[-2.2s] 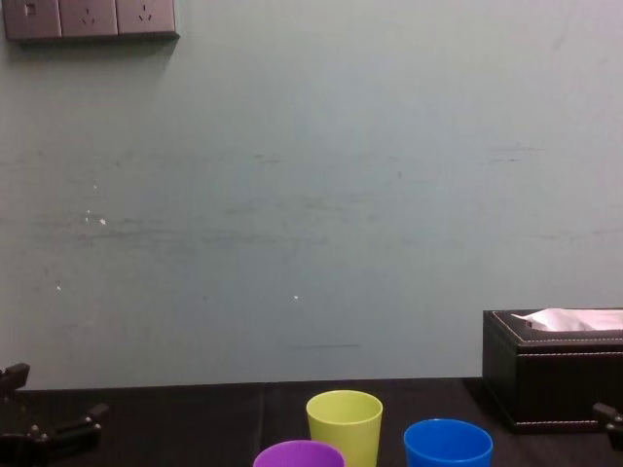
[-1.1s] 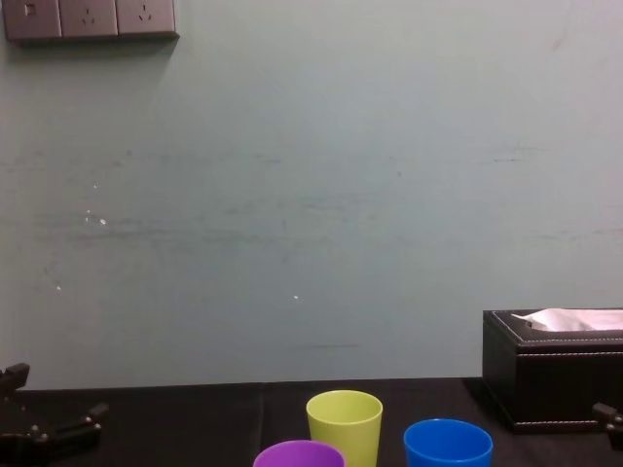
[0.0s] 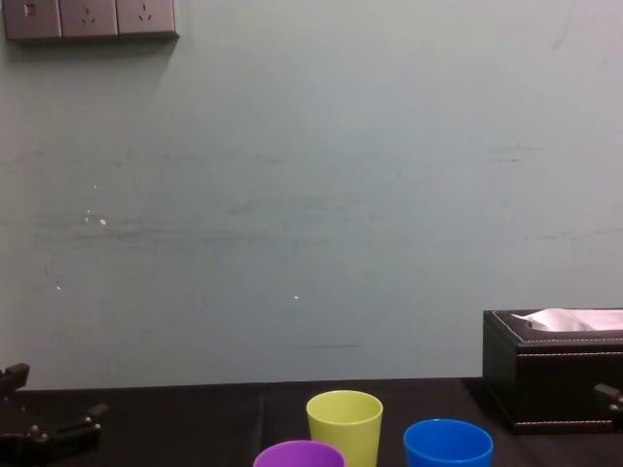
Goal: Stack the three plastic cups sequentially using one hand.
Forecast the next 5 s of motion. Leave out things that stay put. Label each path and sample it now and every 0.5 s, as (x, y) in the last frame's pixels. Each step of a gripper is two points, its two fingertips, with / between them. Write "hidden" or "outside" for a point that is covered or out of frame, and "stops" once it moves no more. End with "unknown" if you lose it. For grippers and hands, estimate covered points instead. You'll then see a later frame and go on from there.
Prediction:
blue plastic cup: (448, 453) (448, 453) (448, 453) (448, 453) (448, 453) (450, 452) (451, 452) (453, 451) (446, 429) (421, 377) (396, 325)
right gripper: (599, 391)/(621, 360) (542, 452)/(614, 415) (467, 465)/(543, 465) (448, 465)/(521, 464) (429, 465)/(492, 461) (414, 465)/(475, 458) (414, 465)/(475, 458) (417, 465)/(470, 460) (410, 445)/(453, 439) (387, 391)/(431, 377) (364, 336)/(409, 316)

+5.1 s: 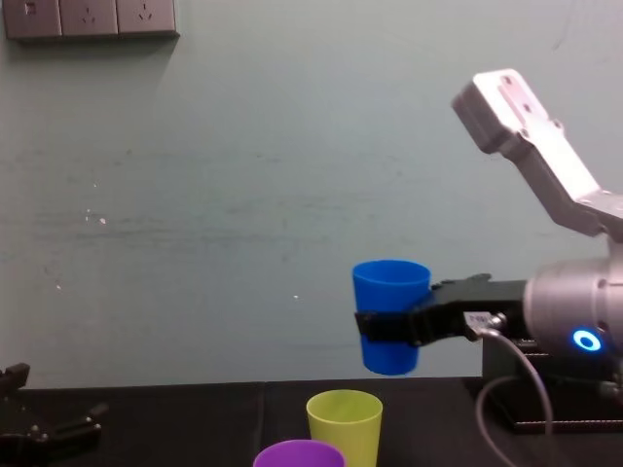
blue plastic cup: (391, 314) (358, 326) (341, 353) (340, 375) (341, 394) (342, 407) (344, 418) (345, 429) stops
right gripper: (359, 325)/(405, 304) (327, 335)/(372, 314) (311, 363)/(355, 340) (308, 377)/(356, 349) (307, 386)/(360, 354) (318, 392)/(376, 357) (332, 396)/(396, 359) (347, 401)/(415, 362) (339, 431)/(406, 410) (331, 461)/(397, 457) (315, 465)/(379, 465)

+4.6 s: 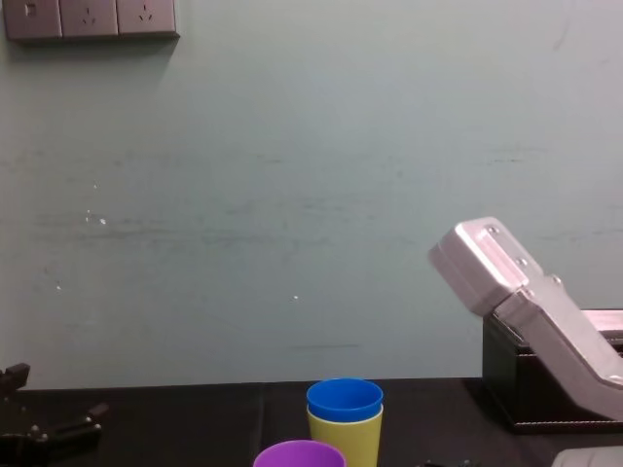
purple plastic cup: (300, 462) (300, 462) (300, 462) (300, 462) (300, 462) (300, 462) (300, 462) (301, 461) (302, 461) (303, 428) (318, 387)
right gripper: (329, 465)/(395, 465) (312, 465)/(374, 465) (292, 465)/(352, 465) (279, 465)/(339, 465) (271, 465)/(330, 465) (267, 465)/(326, 465) (267, 465)/(322, 465) (270, 465)/(312, 465) (271, 465)/(310, 465) (263, 453)/(309, 430) (277, 409)/(324, 385)

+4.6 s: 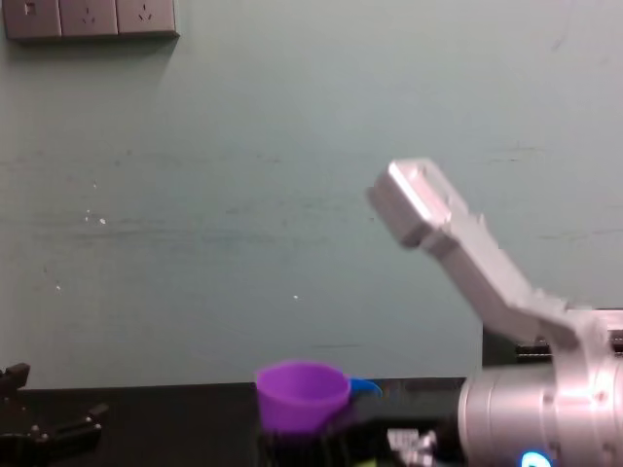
purple plastic cup: (303, 419) (321, 379) (340, 338) (347, 333) (345, 351) (344, 359) (345, 416) stops
right gripper: (261, 449)/(309, 421) (281, 399)/(328, 375) (301, 349)/(348, 330) (309, 340)/(355, 322) (307, 358)/(353, 339) (306, 368)/(353, 345) (300, 371)/(368, 341) (351, 315)/(425, 289) (399, 350)/(482, 328) (446, 386)/(538, 367) (465, 399)/(561, 381)

